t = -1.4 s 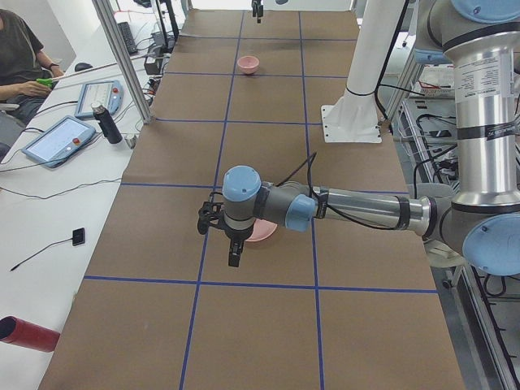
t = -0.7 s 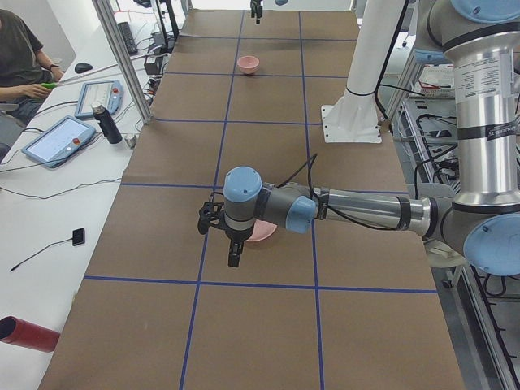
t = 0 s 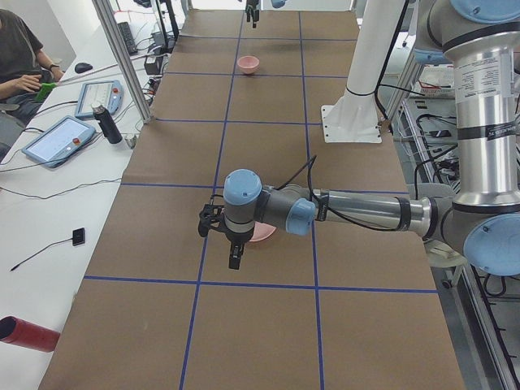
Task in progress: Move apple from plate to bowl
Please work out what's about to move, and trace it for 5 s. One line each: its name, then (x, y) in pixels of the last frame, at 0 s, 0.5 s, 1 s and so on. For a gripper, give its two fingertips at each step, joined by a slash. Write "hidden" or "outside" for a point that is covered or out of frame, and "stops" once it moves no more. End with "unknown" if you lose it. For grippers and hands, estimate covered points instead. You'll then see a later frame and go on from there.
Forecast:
small pink bowl: (248, 65) (248, 65) (248, 65) (248, 65) (248, 65) (249, 65) (251, 65) (246, 76) (239, 90) (235, 99) (232, 103)
robot's left gripper: (235, 265)/(241, 239) (236, 267)/(241, 240) (236, 268)/(241, 241) (235, 268)/(240, 241) (235, 267)/(240, 241) (235, 267)/(240, 241) (235, 267)/(240, 241) (235, 262)/(240, 236) (241, 241)/(244, 218) (245, 230)/(246, 208) (248, 225)/(249, 204)
robot's right gripper: (254, 29)/(249, 24) (254, 41)/(249, 36) (254, 49)/(250, 44) (253, 52)/(249, 47) (251, 58)/(248, 52) (251, 64)/(249, 59) (250, 62)/(250, 62) (243, 65)/(243, 65) (241, 85)/(241, 84) (237, 99)/(238, 99) (235, 104)/(235, 103)

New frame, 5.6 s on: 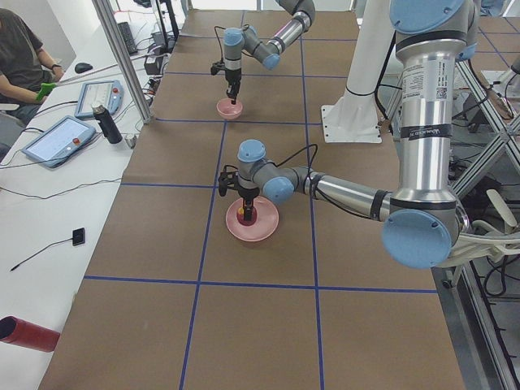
red and yellow apple: (247, 215) (247, 215) (247, 215) (247, 209) (245, 174) (244, 139) (242, 107) (235, 105) (231, 104) stops
robot's left gripper: (247, 220)/(248, 201) (246, 223)/(247, 204) (246, 224)/(247, 205) (247, 225)/(248, 208) (251, 206)/(252, 191) (254, 148)/(252, 136) (243, 112)/(241, 102) (233, 106)/(231, 97) (233, 111)/(231, 101) stops
robot's right gripper: (235, 105)/(235, 105) (232, 107)/(236, 102) (230, 94)/(236, 87) (234, 78)/(240, 73) (242, 64)/(245, 58) (248, 48)/(248, 41) (252, 36)/(250, 29) stops

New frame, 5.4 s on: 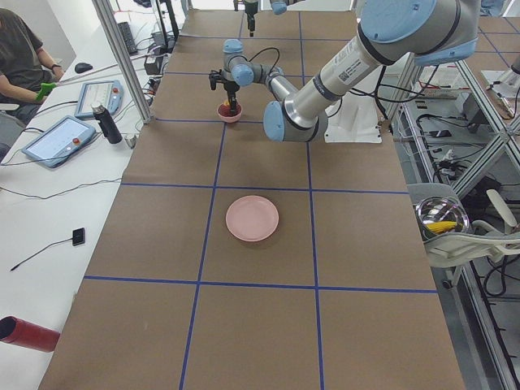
robot's left gripper: (232, 114)/(231, 105) (232, 116)/(230, 105) (233, 111)/(231, 99) (241, 127)/(241, 114) (233, 174)/(240, 158) (222, 233)/(235, 212) (222, 252)/(233, 227) (215, 265)/(225, 239) (216, 269)/(222, 243) (222, 269)/(226, 242) (223, 265)/(227, 238)
robot's right gripper: (252, 37)/(250, 30) (252, 37)/(250, 30) (252, 37)/(250, 30) (250, 34)/(248, 27) (249, 25)/(247, 19) (248, 20)/(247, 14) (248, 16)/(247, 9) stops

